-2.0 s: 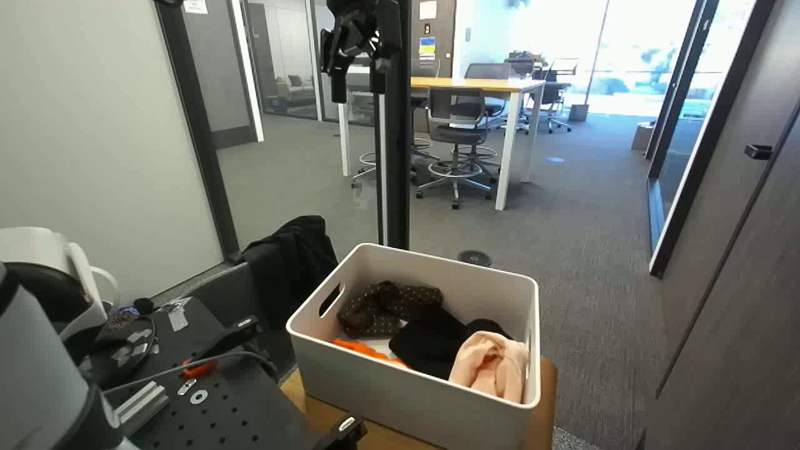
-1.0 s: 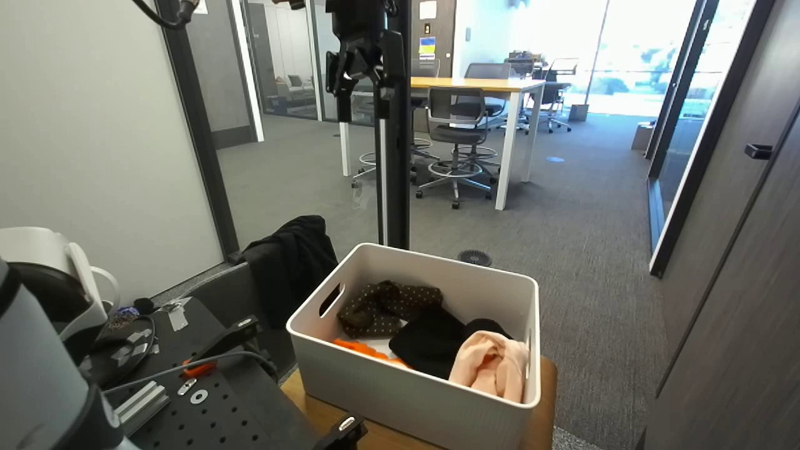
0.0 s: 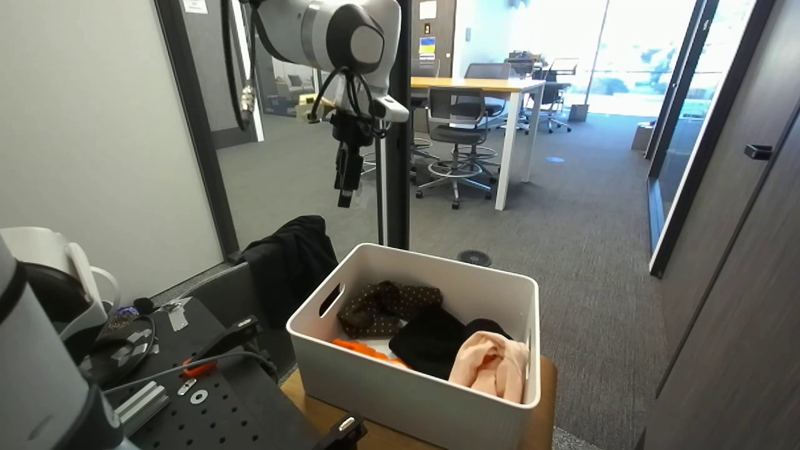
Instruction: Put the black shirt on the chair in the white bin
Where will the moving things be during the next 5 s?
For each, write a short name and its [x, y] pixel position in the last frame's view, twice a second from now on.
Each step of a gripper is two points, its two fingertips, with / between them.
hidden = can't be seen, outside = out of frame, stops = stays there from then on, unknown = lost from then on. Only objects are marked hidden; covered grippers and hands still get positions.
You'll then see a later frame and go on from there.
black shirt: [304, 252] [304, 252] [304, 252] [304, 252] [304, 252] [304, 252] [304, 252] [304, 254] [306, 254] [325, 247] [342, 214]
gripper: [344, 207]/[340, 190] [334, 233]/[344, 216] [318, 252]/[334, 237] [294, 261]/[310, 248] [291, 264]/[306, 251] [292, 264]/[306, 251] [296, 262]/[303, 256] [299, 260]/[301, 258] [304, 259]/[305, 257] [326, 229]/[326, 227] [336, 175]/[335, 174]

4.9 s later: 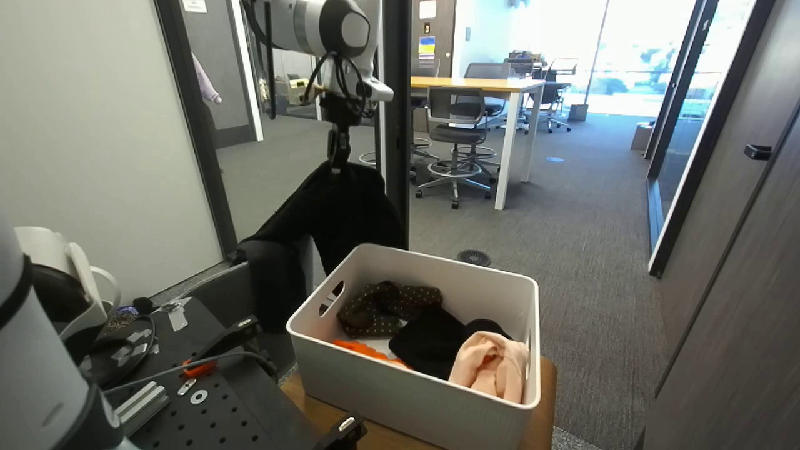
black shirt: [342, 220] [340, 177] [363, 140] [405, 152] [408, 214] [400, 286] [392, 312] stops
gripper: [334, 184]/[333, 182] [343, 109]/[342, 108] [360, 10]/[360, 11] outside [427, 128]/[428, 127] [424, 217]/[424, 215] [398, 274]/[400, 271] [392, 290]/[393, 288] [389, 292]/[394, 276] [380, 270]/[381, 250] [354, 208]/[341, 195]

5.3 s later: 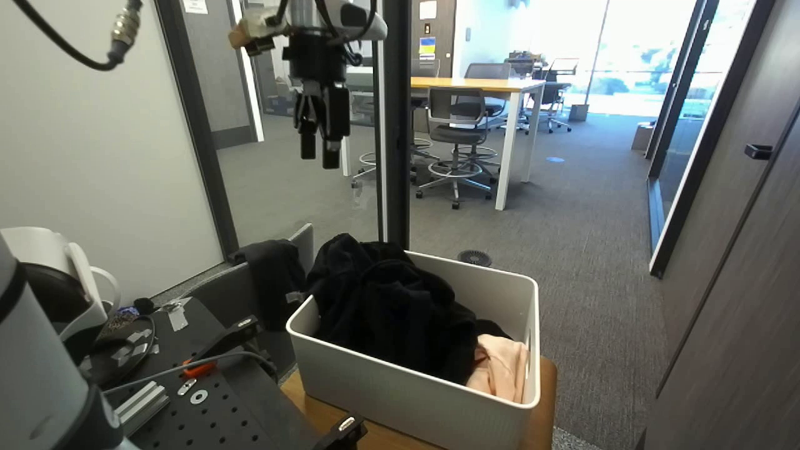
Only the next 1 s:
gripper: [333, 169]/[311, 161] [299, 123]/[265, 122] [284, 115]/[245, 112]

